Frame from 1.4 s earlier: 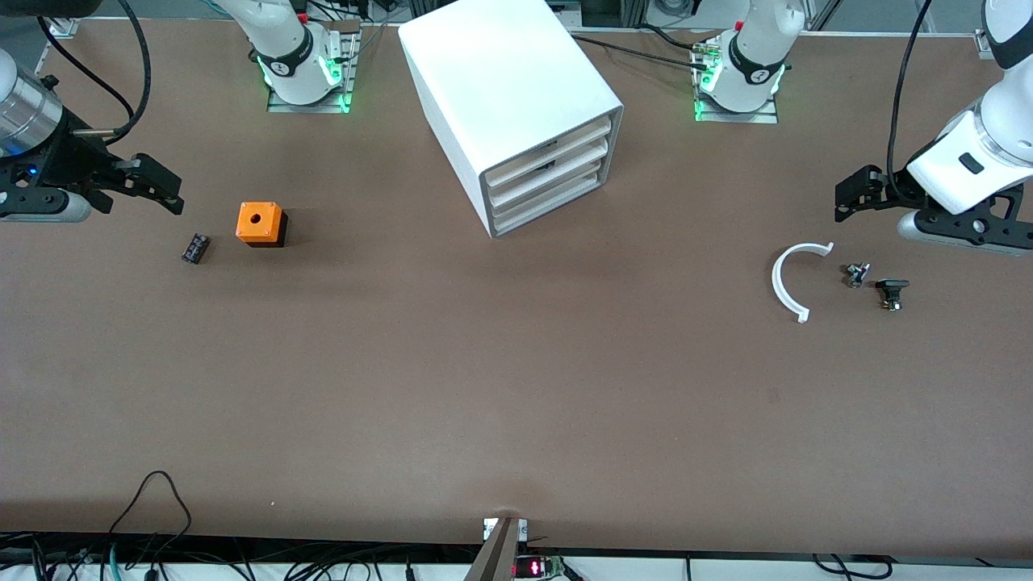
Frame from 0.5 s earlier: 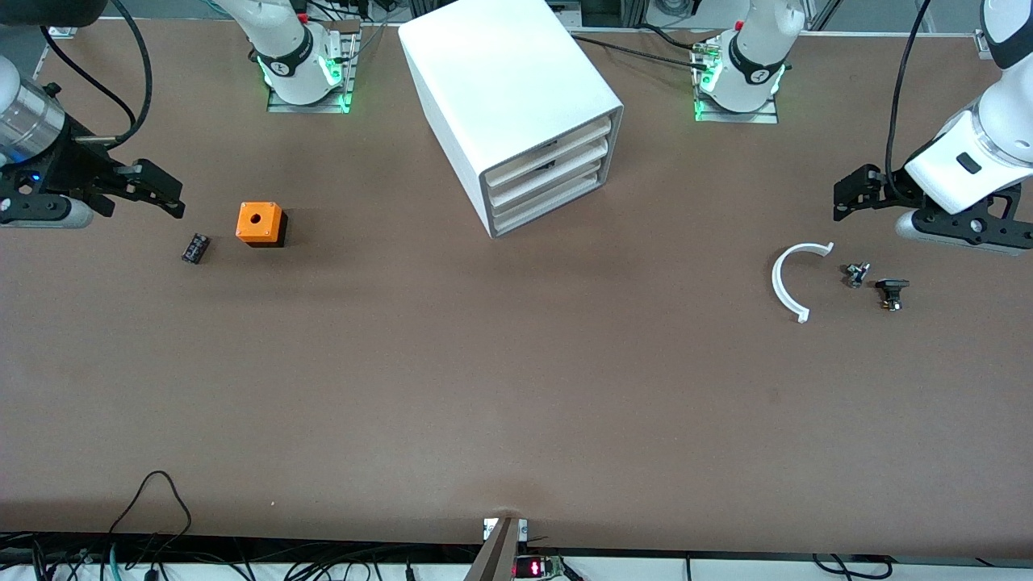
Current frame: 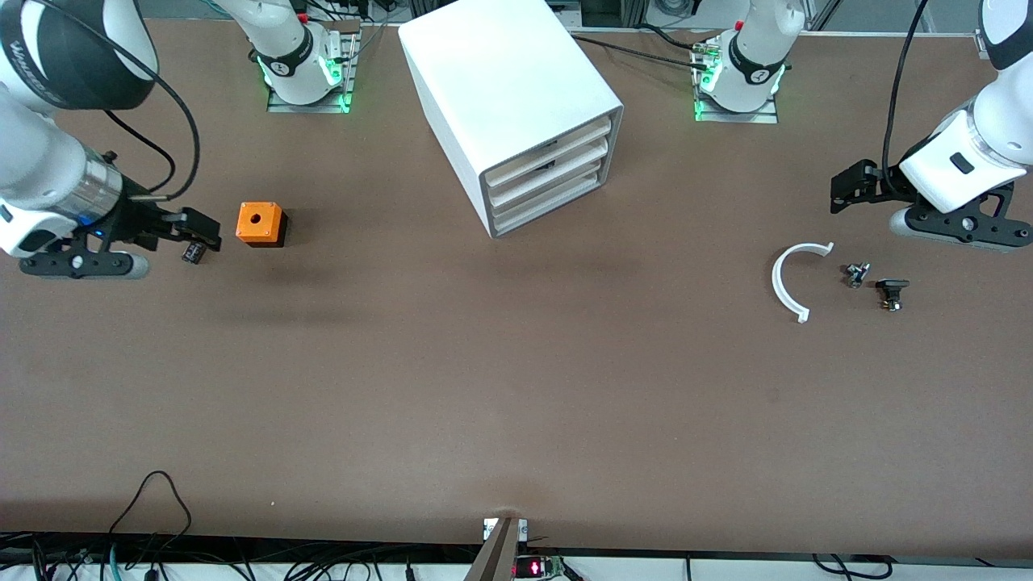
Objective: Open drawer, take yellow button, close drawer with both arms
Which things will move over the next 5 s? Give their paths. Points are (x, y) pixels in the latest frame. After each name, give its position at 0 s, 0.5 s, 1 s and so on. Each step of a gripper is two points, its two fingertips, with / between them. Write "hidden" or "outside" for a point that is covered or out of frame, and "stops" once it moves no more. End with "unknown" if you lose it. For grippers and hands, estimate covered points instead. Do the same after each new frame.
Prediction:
white drawer: (516, 92) (516, 92) (516, 92) (516, 92) (516, 92) (516, 92) (516, 92) (516, 92) (524, 105) (546, 140) (572, 181)
yellow button with black body: hidden hidden hidden hidden hidden hidden hidden hidden hidden (563, 181) (589, 221)
robot's left gripper: (833, 209)/(898, 219) (791, 171)/(847, 187) (716, 157)/(754, 182) (639, 174)/(659, 204) (602, 159)/(611, 183) (584, 140)/(588, 160) (574, 133)/(577, 151) (570, 129)/(571, 140) (570, 134)/(570, 137) (598, 174)/(598, 177) (628, 217)/(628, 220)
robot's right gripper: (157, 245)/(215, 246) (220, 261)/(275, 265) (258, 259)/(309, 271) (307, 262)/(359, 277) (375, 251)/(422, 276) (405, 255)/(449, 286) (441, 254)/(482, 288) (462, 250)/(499, 287) (496, 242)/(528, 282) (527, 229)/(558, 268) (549, 216)/(580, 253)

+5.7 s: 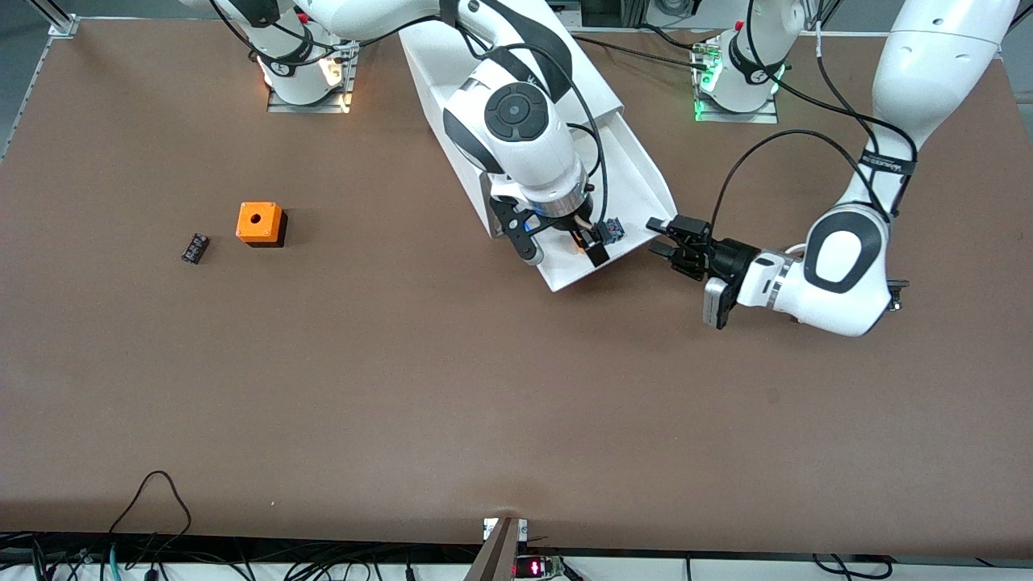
white drawer: (581, 197) (581, 197) (581, 197) (581, 197) (581, 197) (581, 197) (581, 197) (578, 192) (555, 158) (532, 119) (518, 94)
yellow button with black body: (599, 236) (599, 236) (599, 236) (572, 241) (500, 257) (427, 272) (342, 285) (236, 303) (211, 323) (227, 333) (242, 332)
robot's left gripper: (648, 223)/(650, 244) (680, 215)/(692, 238) (693, 210)/(728, 226) (704, 223)/(759, 235) (734, 262)/(792, 270) (682, 306)/(732, 295) (625, 304)/(666, 284) (592, 276)/(632, 256) (566, 242)/(607, 225) (540, 208)/(582, 192) (530, 187)/(572, 171)
robot's right gripper: (573, 220)/(598, 258) (584, 219)/(609, 256) (590, 219)/(611, 250) (593, 229)/(604, 246) (560, 254)/(570, 275) (470, 266)/(486, 285) (334, 278)/(357, 289) (218, 298)/(244, 300) (200, 320)/(224, 320) (222, 335)/(243, 334) (229, 330)/(249, 330)

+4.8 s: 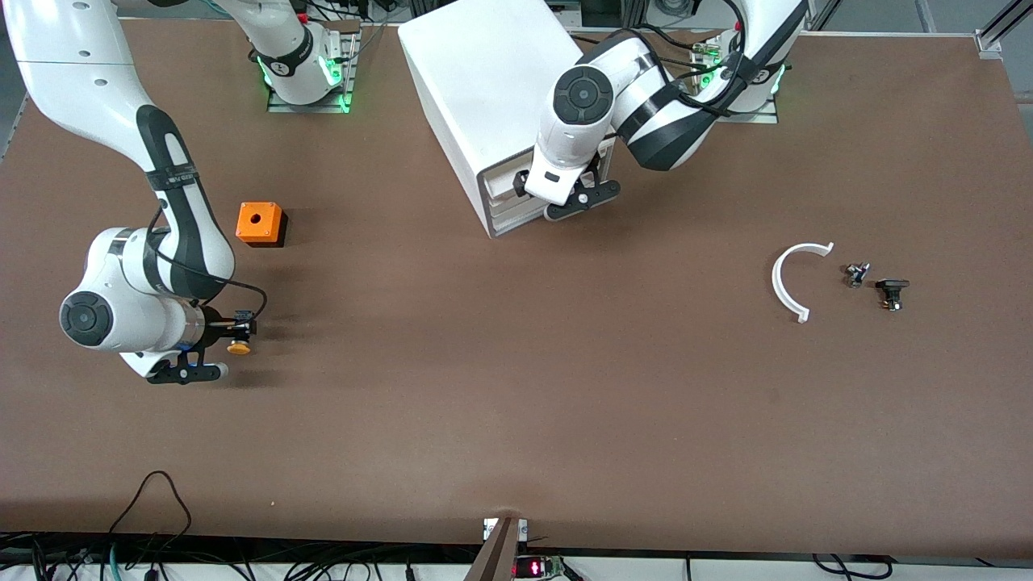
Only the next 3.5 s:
robot's left gripper: (530, 191)/(572, 174) (527, 180)/(569, 165) (526, 179)/(568, 163) (574, 216)/(622, 202) (640, 225)/(697, 218) (750, 231)/(814, 236) (815, 234)/(876, 243) (842, 220)/(907, 227)
robot's right gripper: (230, 331)/(250, 330) (229, 330)/(250, 330) (214, 333)/(254, 332) (183, 318)/(233, 314) (136, 259)/(193, 256) (92, 224)/(155, 222) (94, 221)/(157, 227) (74, 236)/(141, 242)

